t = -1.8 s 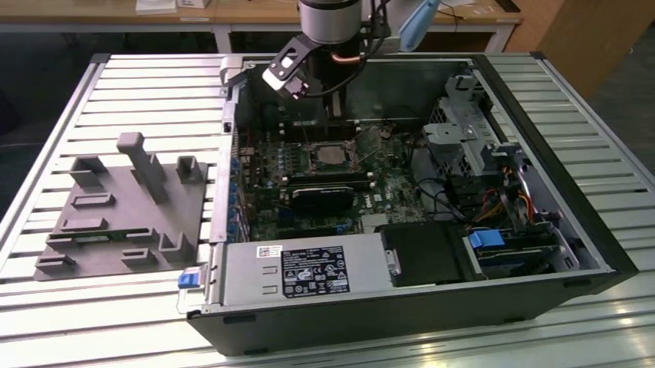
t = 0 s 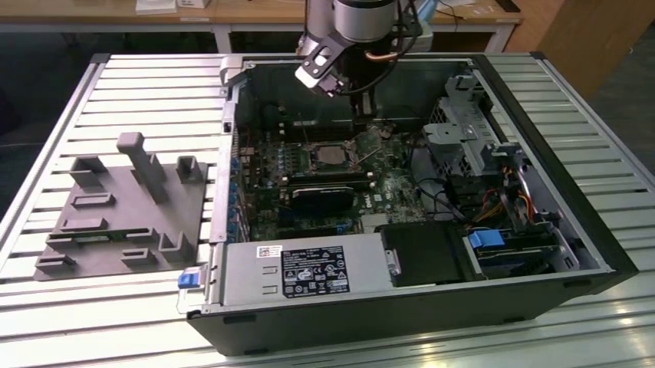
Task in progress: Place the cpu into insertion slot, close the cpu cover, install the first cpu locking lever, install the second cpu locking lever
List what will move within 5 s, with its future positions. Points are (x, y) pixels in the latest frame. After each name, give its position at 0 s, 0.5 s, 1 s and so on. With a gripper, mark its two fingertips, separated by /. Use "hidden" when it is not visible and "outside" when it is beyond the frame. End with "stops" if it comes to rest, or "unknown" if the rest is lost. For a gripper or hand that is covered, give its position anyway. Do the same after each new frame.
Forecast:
gripper: (358, 135)/(358, 134) (369, 134)/(369, 134) (380, 133)/(380, 133) (389, 133)/(389, 133) (393, 134)/(393, 134) (393, 137)/(393, 137) (393, 140)/(393, 139) (391, 140)/(391, 140) (383, 141)/(383, 141) stops

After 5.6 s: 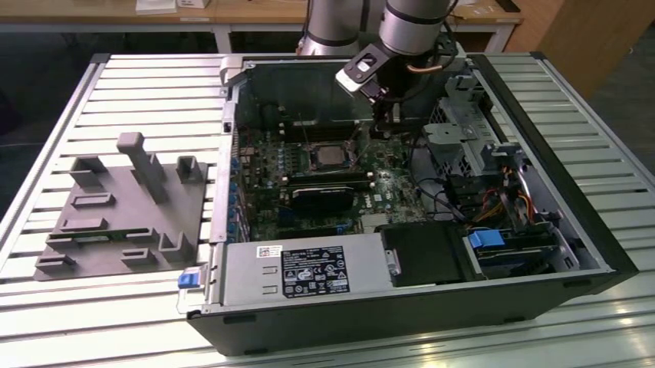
metal CPU socket cover: (357, 142) (355, 142) (352, 141) (346, 143) (334, 153) stops
gripper: (375, 141)/(375, 141) (370, 141)/(370, 141) (365, 142)/(365, 141) (362, 142)/(362, 142) (361, 142)/(360, 142) (359, 142)/(359, 142) (358, 142)/(358, 142) (354, 144)/(354, 143) (349, 145)/(349, 145) stops

